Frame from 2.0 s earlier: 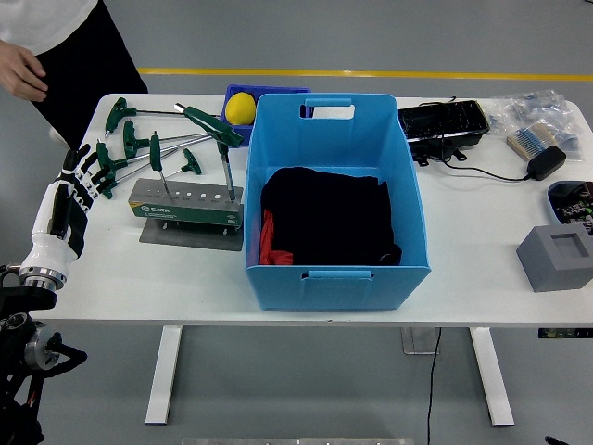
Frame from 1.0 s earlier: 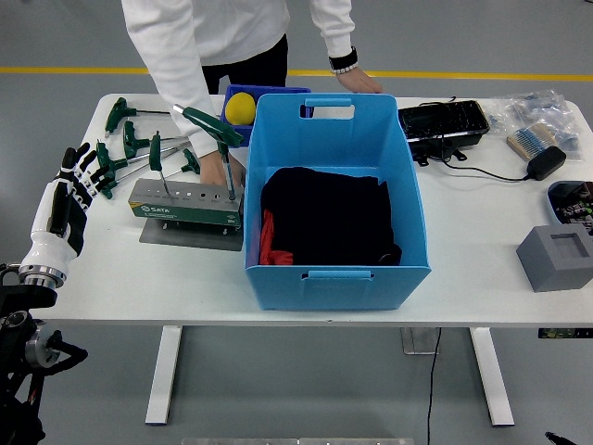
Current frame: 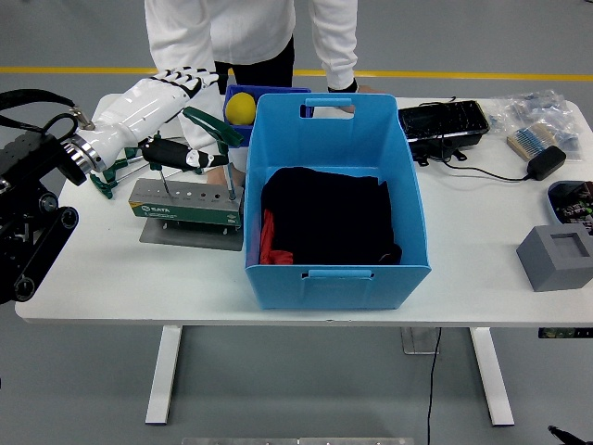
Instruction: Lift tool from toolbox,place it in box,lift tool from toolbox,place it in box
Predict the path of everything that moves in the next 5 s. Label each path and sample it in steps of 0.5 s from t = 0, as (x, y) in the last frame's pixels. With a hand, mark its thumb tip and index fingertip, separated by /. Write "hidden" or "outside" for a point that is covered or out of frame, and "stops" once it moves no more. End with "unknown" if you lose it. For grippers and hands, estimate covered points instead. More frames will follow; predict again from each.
large green T-handle hex key: (217, 151) (217, 151) (217, 151) (217, 151) (217, 151) (218, 151) (218, 150) (221, 147) (226, 139) (230, 126) (235, 113)
left robot hand: (226, 160)/(217, 77) (228, 184)/(250, 108) (228, 177)/(241, 117) (228, 168)/(229, 115) (229, 170)/(227, 119) (233, 168)/(225, 119) (235, 167)/(225, 118) (241, 162)/(228, 112) (247, 151)/(232, 101) (252, 131)/(235, 83) (256, 108)/(238, 67)

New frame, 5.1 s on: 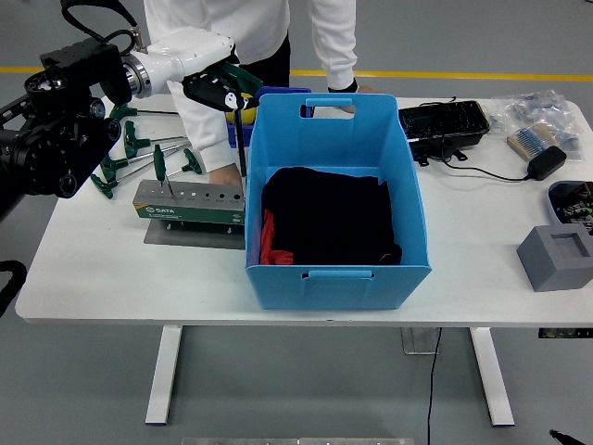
large green T-handle hex key: (235, 110) (240, 96) (277, 67) (336, 120) (354, 185) (367, 208) (365, 209) (324, 204) (329, 211) stops
light blue plastic box: (336, 201) (339, 201) (348, 203) (344, 202) (336, 201) stops
left robot hand: (257, 103)/(238, 64) (256, 85)/(246, 41) (307, 46)/(284, 6) (358, 102)/(347, 57) (371, 180)/(368, 139) (381, 214)/(382, 170) (397, 214)/(399, 162) (408, 186)/(410, 137) (366, 143)/(365, 96) (229, 92)/(213, 62) (160, 117)/(141, 107)
human hand on the left: (246, 183)/(239, 195) (248, 186)/(240, 196) (254, 198)/(241, 197) (252, 195)/(241, 197) (248, 188)/(238, 196) (245, 184)/(233, 194) (236, 177)/(221, 190) (219, 176)/(204, 187) (208, 183)/(187, 188) stops
human hand on the right: (350, 111)/(376, 109) (351, 111)/(376, 109) (384, 88)/(397, 87) (374, 101)/(404, 117) (369, 107)/(407, 119) (369, 113)/(408, 117) (367, 113)/(407, 122) (369, 111)/(408, 125) stops

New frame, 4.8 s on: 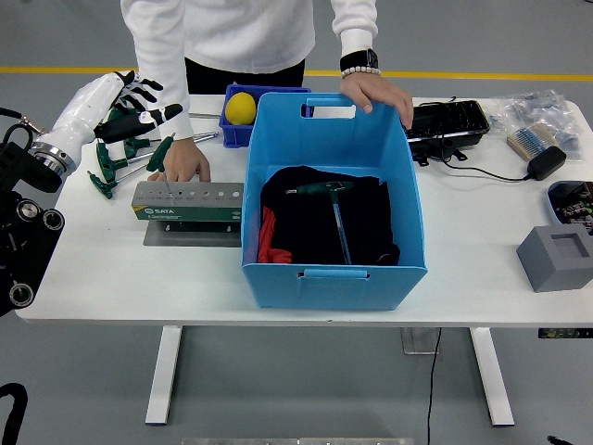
small green T-handle hex key: (163, 166) (161, 165) (161, 170) (161, 169) (165, 168) (175, 165) (173, 148) (177, 127) (197, 116) (205, 103) (221, 85)
left robot hand: (181, 108)/(161, 88) (129, 132)/(111, 135) (145, 149)/(143, 170) (152, 147)/(164, 172) (159, 139)/(178, 167) (170, 130)/(197, 159) (160, 101)/(194, 130) (166, 71)/(204, 102) (202, 47)/(233, 86) (245, 69)/(230, 87) (268, 86)/(237, 83)
human hand on the left: (206, 182)/(183, 188) (207, 182)/(183, 188) (207, 182)/(183, 188) (207, 182)/(184, 188) (209, 182)/(187, 189) (213, 184)/(193, 190) (210, 182)/(192, 188) (206, 181)/(189, 186) (199, 182)/(182, 187) (152, 119)/(131, 130) (130, 35)/(116, 39)
human hand on the right: (369, 111)/(408, 127) (368, 111)/(408, 127) (366, 111)/(407, 127) (365, 112)/(406, 127) (365, 112)/(406, 127) (366, 112)/(405, 127) (365, 113)/(403, 128) (364, 112)/(401, 128) (363, 108)/(400, 128) (368, 111)/(400, 126) (360, 101)/(392, 115)

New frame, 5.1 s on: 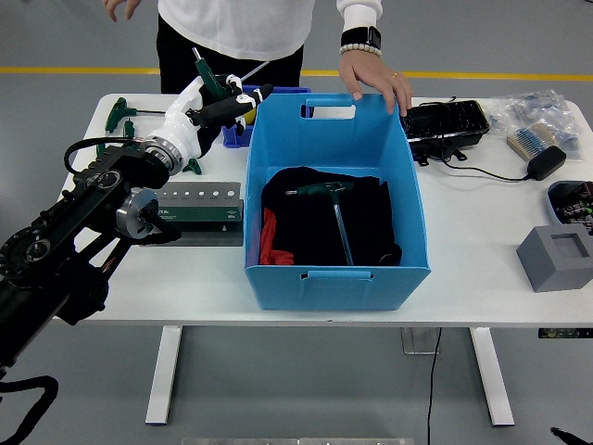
small green T-handle hex key: (224, 82) (309, 146) (308, 174) (321, 189) (365, 248) stops
left robot hand: (271, 88)/(239, 82) (333, 168)/(310, 137) (313, 190)/(310, 158) (311, 212)/(320, 172) (335, 234)/(336, 185) (322, 149)/(312, 98) (239, 114)/(226, 90) (147, 164)/(151, 174) (126, 175)/(139, 185) (114, 153)/(132, 163) (106, 138)/(127, 145)
human hand on the right: (358, 98)/(390, 112) (257, 36)/(277, 49) (201, 12)/(219, 19) (55, 56)/(61, 45) (1, 33)/(5, 19) outside outside outside outside outside outside

